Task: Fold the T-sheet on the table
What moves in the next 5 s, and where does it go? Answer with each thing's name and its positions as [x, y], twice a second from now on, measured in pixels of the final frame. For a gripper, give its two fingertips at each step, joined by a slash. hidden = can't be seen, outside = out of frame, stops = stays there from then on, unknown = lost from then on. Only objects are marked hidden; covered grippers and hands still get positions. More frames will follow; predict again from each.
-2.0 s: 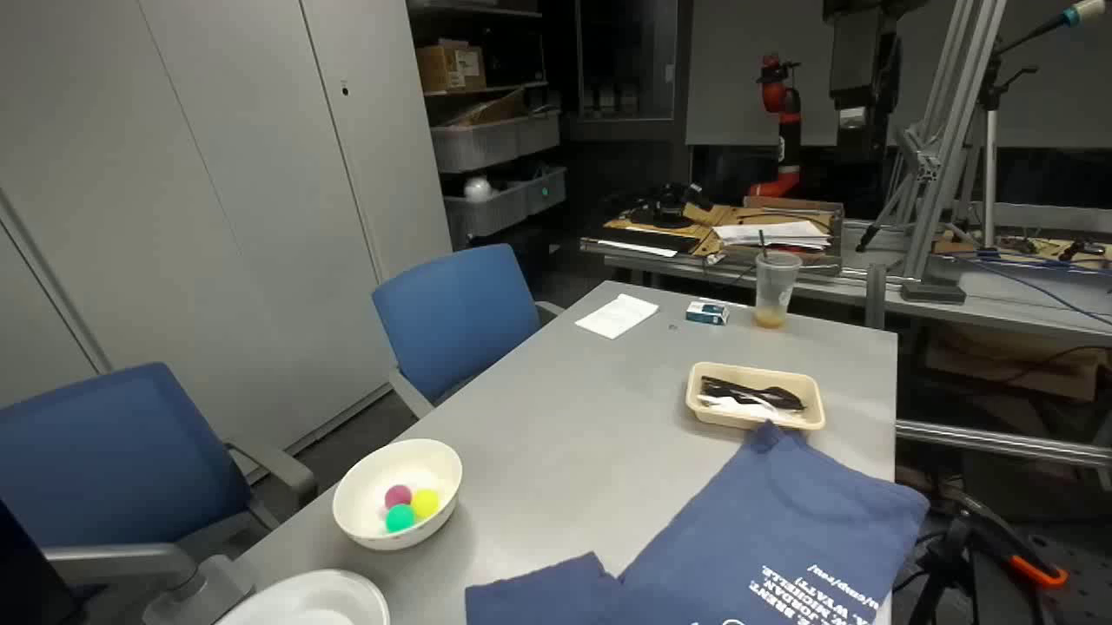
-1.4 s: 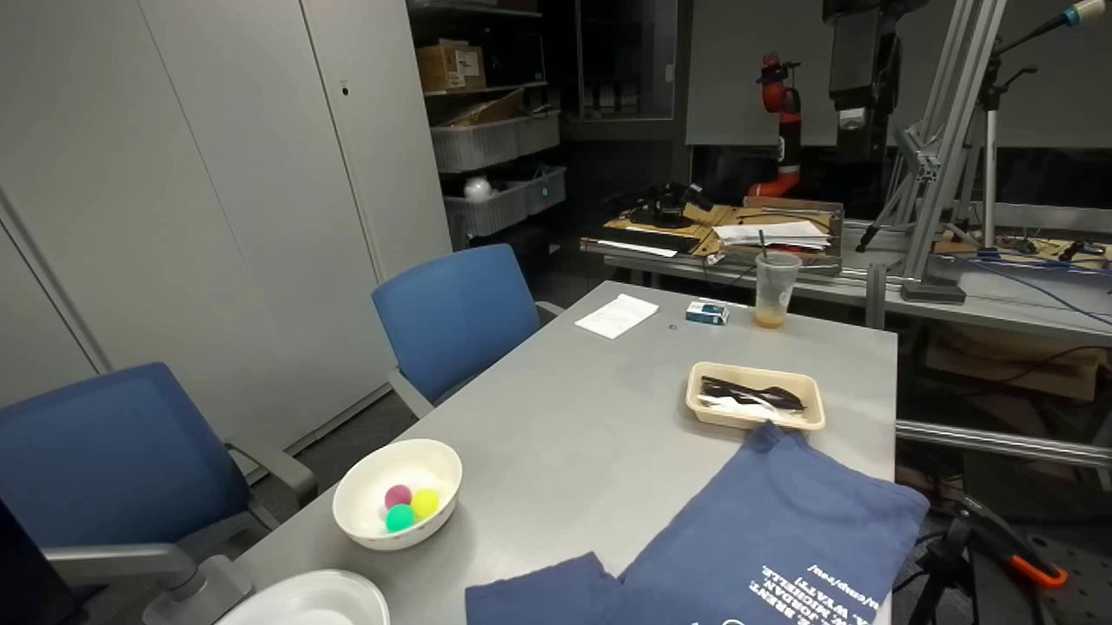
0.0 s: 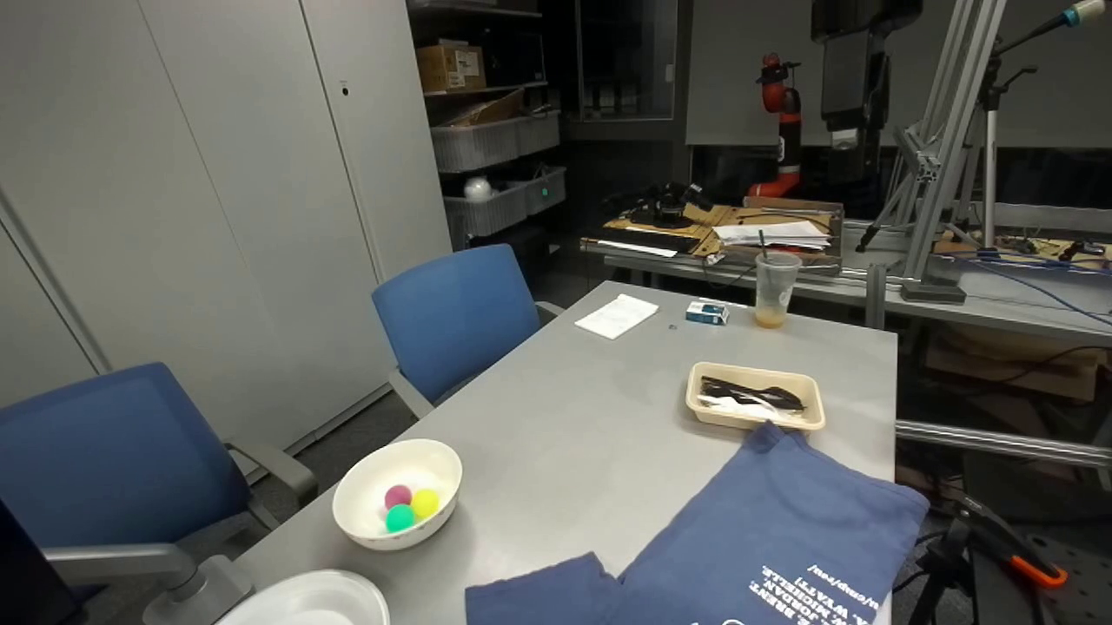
gripper: [865, 172]/[847, 179] [810, 266]/[800, 298] [800, 326]/[798, 372] [786, 351]/[794, 405] [695, 471]/[724, 549] [615, 550]/outside [614, 565]/outside outside outside outside outside

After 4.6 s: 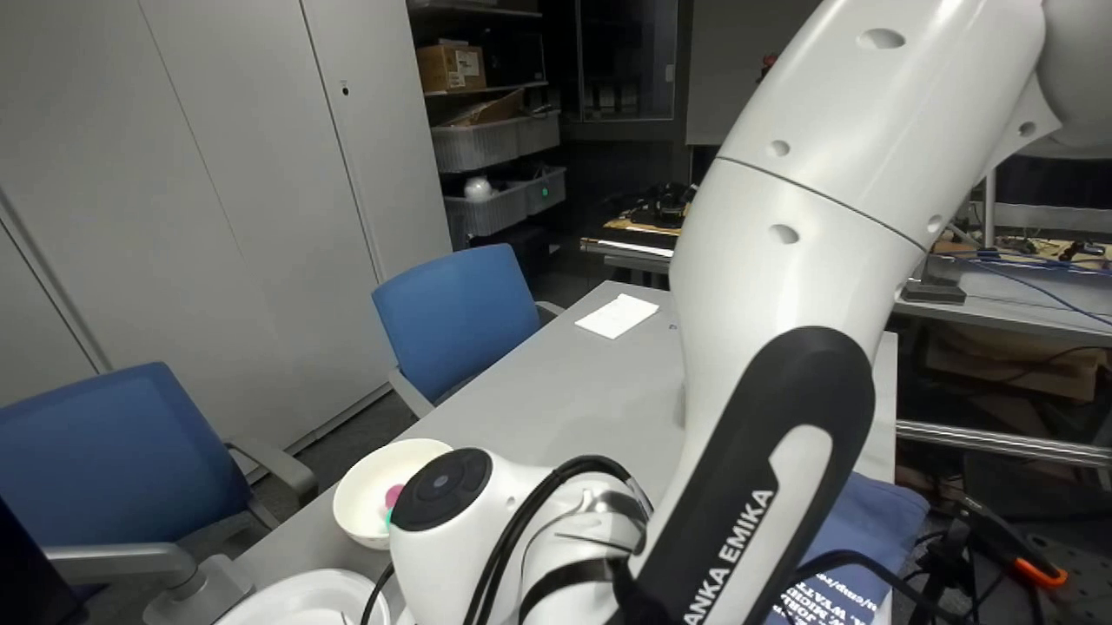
navy blue printed T-shirt: [744, 566] [736, 574] [723, 585] [703, 598] [698, 598] [695, 592] stops
gripper: outside outside outside outside outside [553, 598]/[563, 612] [635, 515]/[655, 538] [662, 494]/[719, 554] [659, 538]/[730, 610] [637, 581]/outside [646, 579]/outside

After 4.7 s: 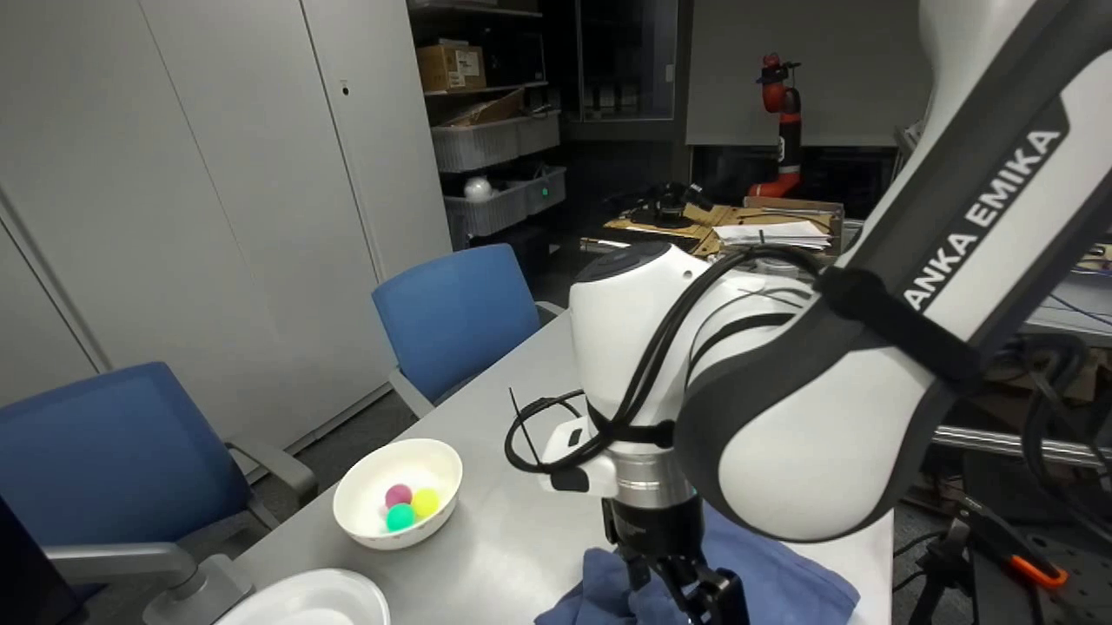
gripper: [643, 584]/outside [637, 587]/outside [608, 615]/outside outside outside [676, 593]/[681, 599] [738, 516]/[743, 521] [774, 502]/[798, 529] [754, 493]/[806, 555] [739, 594]/outside [721, 619]/outside

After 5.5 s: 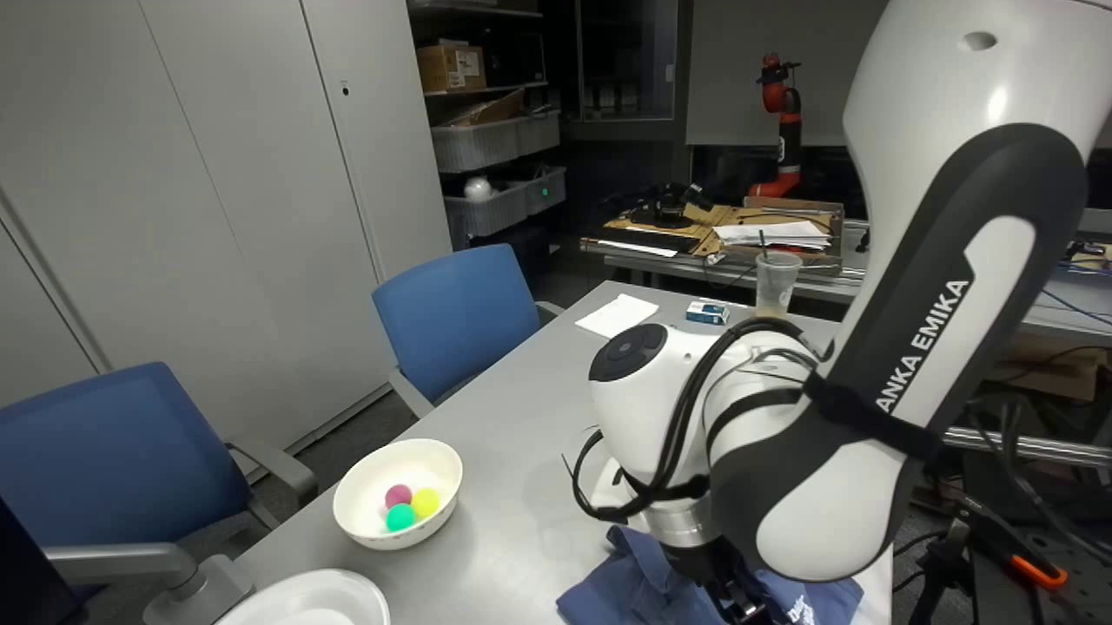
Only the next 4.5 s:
gripper: [706, 581]/outside [722, 552]/[767, 619] [763, 554]/outside [803, 547]/outside [826, 571]/outside [799, 581]/outside [751, 578]/outside [755, 571]/outside [772, 528]/outside [814, 500]/[839, 614]

